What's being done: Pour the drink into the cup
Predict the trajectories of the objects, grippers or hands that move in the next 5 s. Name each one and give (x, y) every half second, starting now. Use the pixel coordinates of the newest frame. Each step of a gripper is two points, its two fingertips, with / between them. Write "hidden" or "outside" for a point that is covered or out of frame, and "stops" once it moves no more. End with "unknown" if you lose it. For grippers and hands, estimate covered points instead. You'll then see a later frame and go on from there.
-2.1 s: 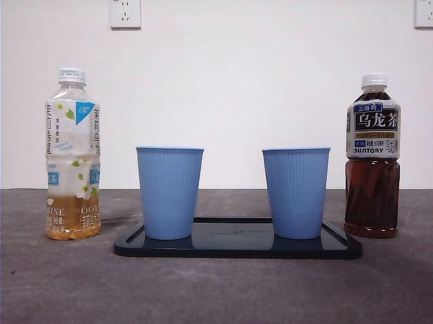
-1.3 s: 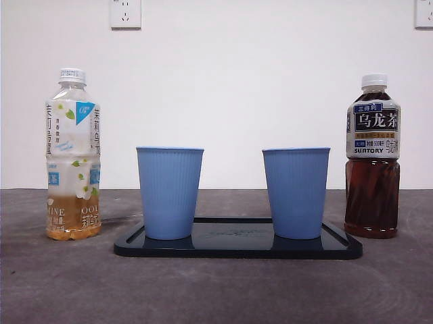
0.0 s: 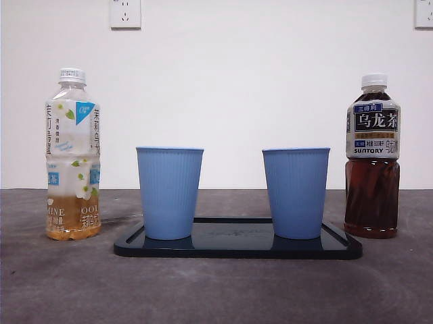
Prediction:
dark oolong tea bottle: (373, 158) (373, 158) (373, 158) (373, 158) (374, 158) (378, 143) (387, 110) (401, 79) (401, 81) (394, 96) (394, 101)
right gripper: outside (394, 129)/(432, 137) (359, 150)/(409, 158) (350, 154)/(396, 161) (348, 165)/(388, 168) (353, 152)/(387, 152) (364, 121)/(397, 117) (399, 100)/(419, 91) (417, 104)/(432, 96) (416, 114)/(432, 106) (417, 118)/(432, 109)

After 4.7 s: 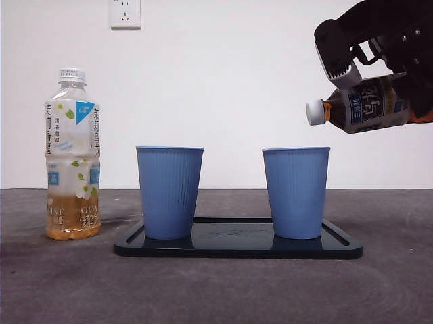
dark oolong tea bottle: (394, 100) (394, 101) (385, 73) (396, 89) (381, 141) (371, 157) (375, 158) (380, 158) stops
left gripper: outside outside outside outside outside outside outside outside (33, 59)/(0, 76) (88, 147)/(31, 163) (104, 185)/(55, 193)
right gripper: (417, 117)/(432, 108) (416, 117)/(431, 109) (387, 86)/(411, 73) (378, 103)/(410, 100) (360, 153)/(393, 153) (346, 168)/(382, 168) (345, 174)/(388, 173) (357, 178)/(409, 177) (380, 152)/(432, 152) (414, 52)/(432, 54) (423, 32)/(432, 33)

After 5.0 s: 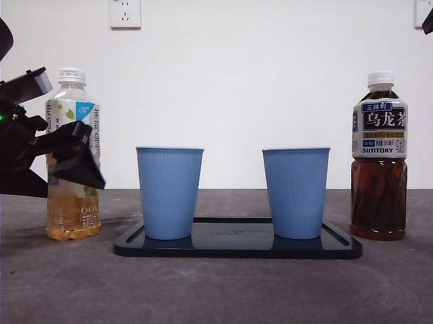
white-labelled jasmine tea bottle: (73, 156) (60, 141) (46, 117) (38, 68) (52, 92) (63, 101) (70, 106) (77, 71) (79, 38) (76, 94) (88, 142)
left gripper: (104, 186)/(55, 194) (74, 175)/(34, 179) (41, 154)/(9, 154) (9, 96)/(0, 94) (15, 111)/(0, 106) (26, 116)/(10, 110) (34, 120)/(17, 113) (57, 95)/(33, 89) (89, 75)/(55, 74) (96, 131)/(62, 135) (105, 177)/(72, 180)
right gripper: (424, 31)/(432, 32) (424, 31)/(432, 33) (424, 32)/(432, 34) (424, 34)/(432, 35) (424, 36)/(432, 37) (425, 37)/(432, 38) (425, 37)/(432, 38) (425, 37)/(432, 39) (426, 38)/(432, 39) (427, 39)/(432, 40) (430, 39)/(432, 40)

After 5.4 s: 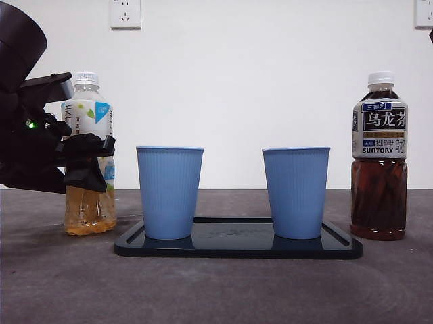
left gripper: (105, 190)/(72, 192) (107, 195)/(57, 198) (81, 161)/(22, 168) (33, 94)/(0, 106) (7, 66)/(0, 81) (2, 65)/(0, 81) outside outside outside outside outside
right gripper: (431, 39)/(432, 40) (431, 39)/(432, 40) outside (401, 81)/(423, 88) (403, 84)/(416, 90) (405, 88)/(409, 92) (405, 88)/(409, 92) (405, 88)/(409, 92) (405, 88)/(410, 92) (407, 88)/(411, 92) outside

